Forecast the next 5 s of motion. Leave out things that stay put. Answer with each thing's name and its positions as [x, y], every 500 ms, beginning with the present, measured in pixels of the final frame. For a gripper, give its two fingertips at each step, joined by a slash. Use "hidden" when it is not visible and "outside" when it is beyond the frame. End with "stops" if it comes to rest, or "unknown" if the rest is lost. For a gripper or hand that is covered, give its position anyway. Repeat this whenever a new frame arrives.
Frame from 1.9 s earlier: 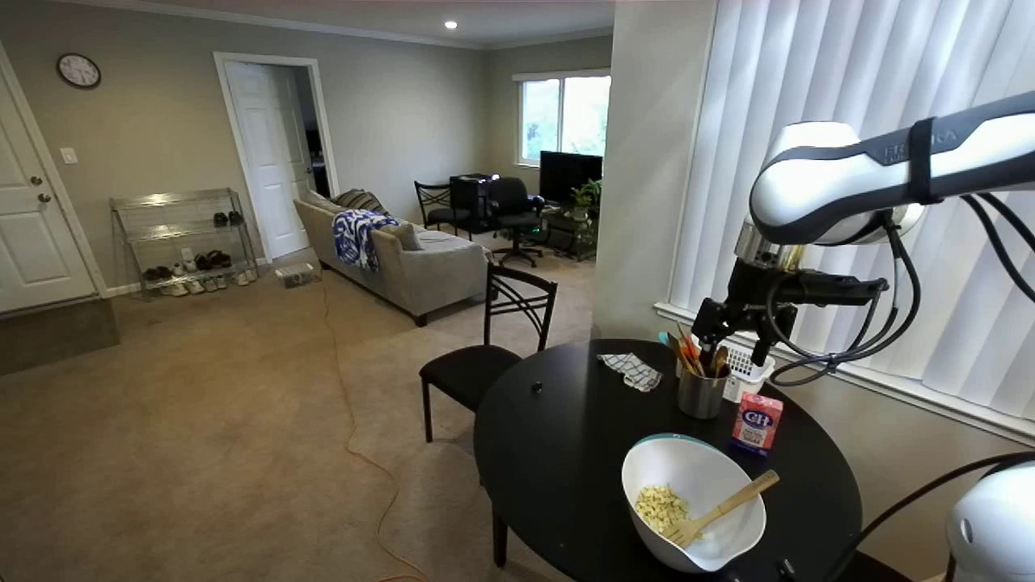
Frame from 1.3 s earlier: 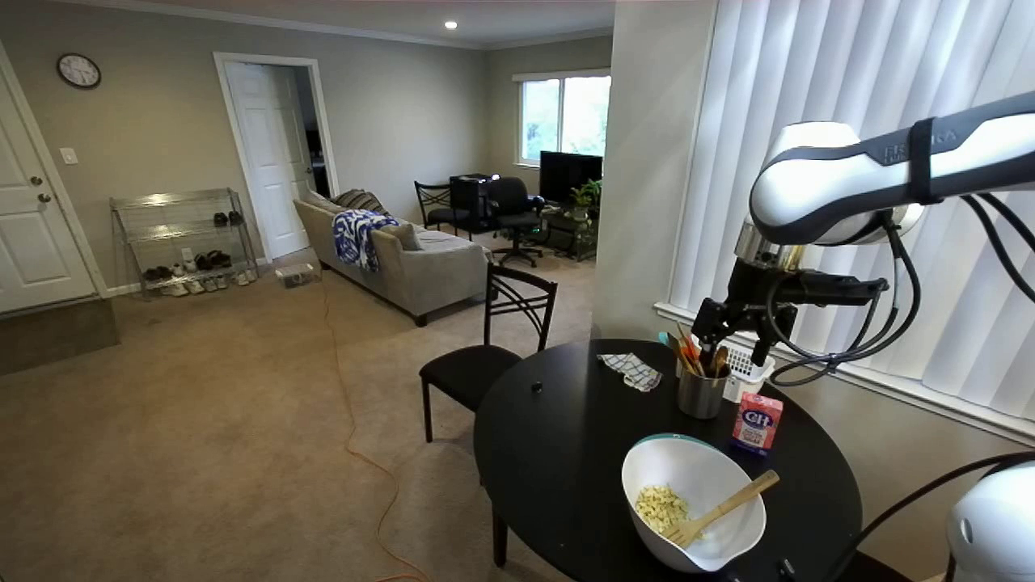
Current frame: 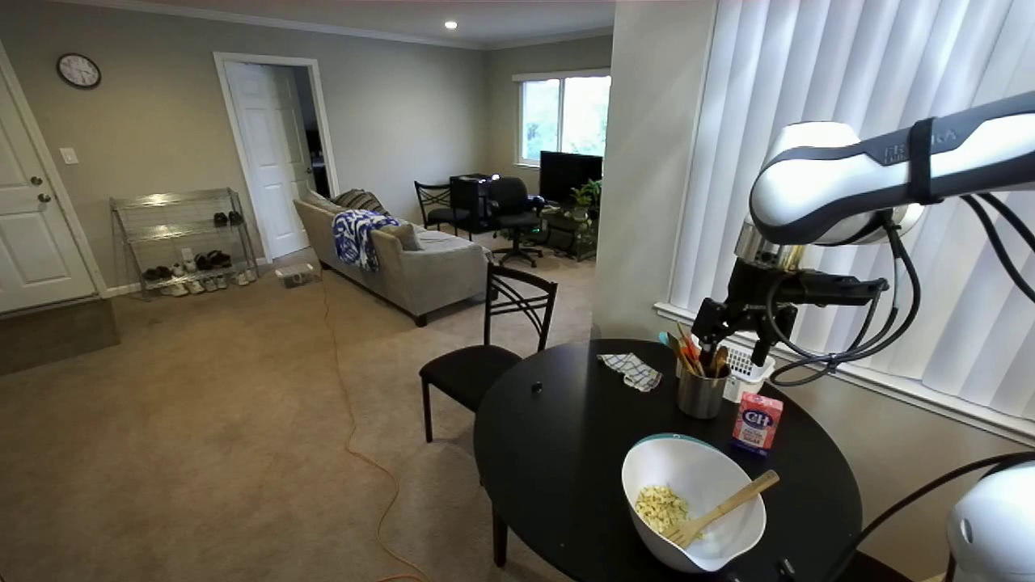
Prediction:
gripper: [755, 364]/[706, 364] [791, 390]/[747, 385] [804, 419]/[774, 404] [796, 420]/[768, 405] [797, 421]/[768, 405] [799, 449]/[767, 427] [789, 454]/[758, 434] [788, 455]/[758, 434] [787, 454]/[757, 434] [786, 471]/[761, 454] [780, 485]/[760, 467]

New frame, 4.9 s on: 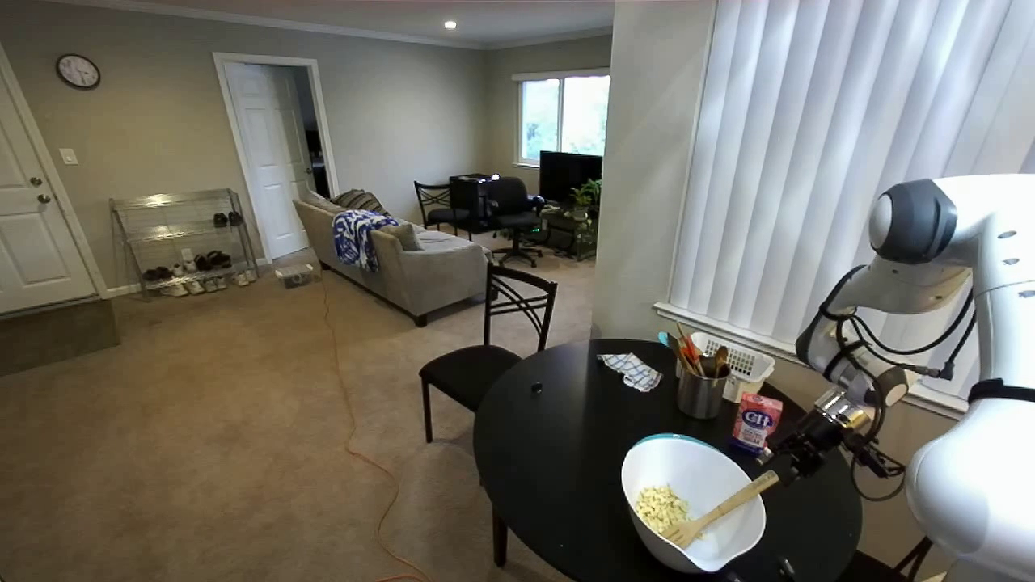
gripper: [781, 484]/[760, 466] [777, 483]/[759, 465] [776, 483]/[759, 465] [784, 495]/[766, 477] [779, 497]/[766, 479] [761, 493]/[750, 477] [760, 482]/[749, 468] [773, 483]/[761, 469] [777, 488]/[764, 473] [775, 484]/[759, 465] [769, 485]/[751, 465]

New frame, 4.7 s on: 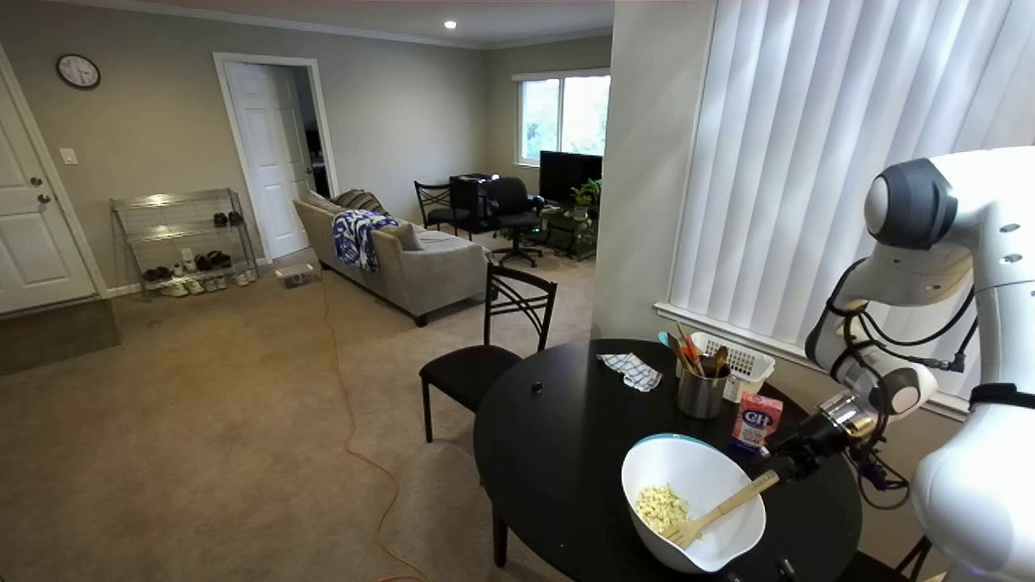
wooden slotted spoon: [720, 511] [720, 511] [720, 511] [720, 511] [720, 511] [719, 511] [716, 509] [713, 508] [712, 503] [713, 485] [715, 466]
gripper: [771, 484]/[754, 465] [768, 486]/[751, 466] [769, 490]/[752, 470] [772, 491]/[754, 471] [772, 487]/[754, 467] [768, 489]/[753, 472] [758, 488]/[752, 481] [754, 486]/[752, 483] [765, 472]/[762, 469] [772, 451]/[770, 450] [755, 428]/[754, 427]

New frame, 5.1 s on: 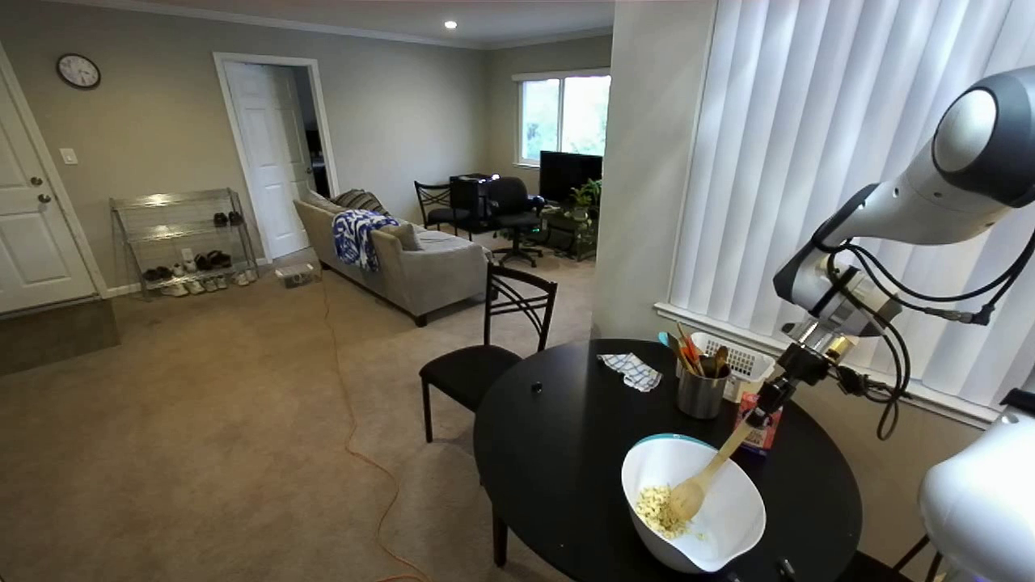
wooden slotted spoon: [715, 464] [711, 464] [707, 464] [706, 463] [719, 457] [719, 456] [707, 453] [687, 459] [684, 467] [714, 468] [732, 461]
gripper: [752, 425]/[751, 425] [736, 426]/[735, 427] [736, 431]/[734, 432] [737, 423]/[736, 424] [743, 415]/[742, 418] [735, 425]/[733, 428] [729, 416]/[727, 419] [699, 428]/[697, 430] [694, 435]/[692, 438] [729, 430]/[728, 433] [751, 424]/[750, 427]

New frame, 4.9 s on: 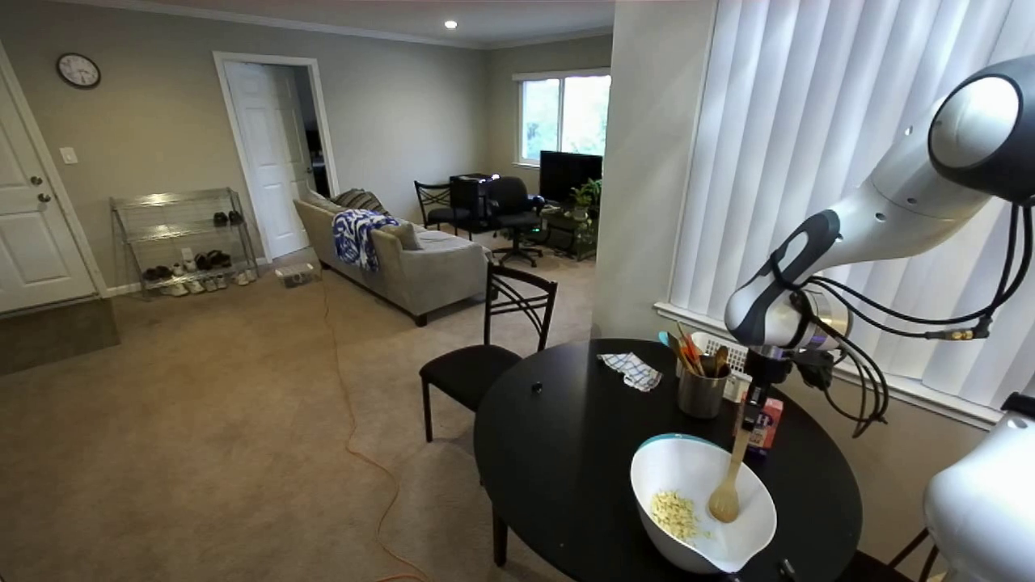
wooden slotted spoon: [734, 464] [725, 452] [689, 456] [691, 467] [715, 488] [714, 480] [712, 471] [708, 463] [705, 470] [708, 479] [723, 487]
pale yellow food pieces: [674, 516] [679, 517] [679, 517] [681, 519] [684, 522] [687, 522] [690, 522] [692, 522] [696, 524] stops
gripper: [749, 427]/[748, 430] [743, 418]/[742, 420] [707, 421]/[705, 423] [706, 434]/[705, 436] [725, 453]/[724, 456] [740, 452]/[739, 454] [739, 435]/[738, 438] [722, 431]/[720, 434] [712, 439]/[711, 441] [725, 444]/[724, 446] [739, 448]/[738, 450]

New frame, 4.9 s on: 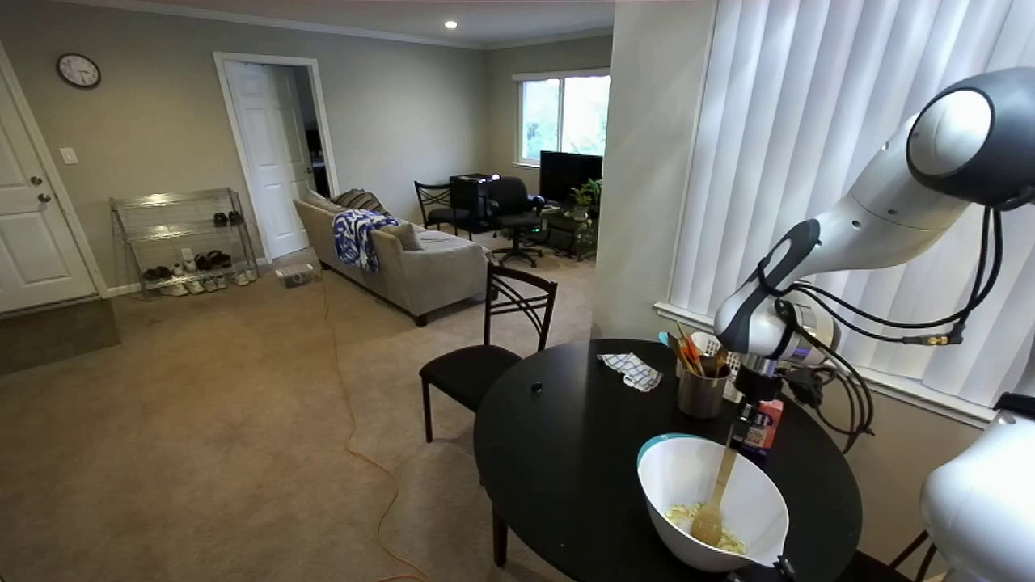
wooden slotted spoon: [721, 487] [735, 490] [723, 500] [708, 491] [694, 484] [692, 479] [697, 476] [709, 477] [722, 485] [729, 500] [735, 515]
white mixing bowl: [713, 503] [715, 505] [720, 517] [715, 518] [712, 519] [712, 519] [709, 520] [705, 521] [707, 522] [711, 524] [716, 527]
pale yellow food pieces: [702, 529] [707, 531] [707, 548] [704, 549] [702, 550] [701, 550] [697, 550] [694, 551] stops
gripper: [737, 447]/[736, 449] [753, 455]/[752, 457] [741, 460]/[740, 461] [732, 454]/[731, 454] [717, 446]/[715, 446] [714, 440]/[712, 441] [719, 443]/[717, 444] [726, 443]/[724, 444] [745, 448]/[744, 449] [756, 466]/[755, 467] [755, 470]/[754, 471]

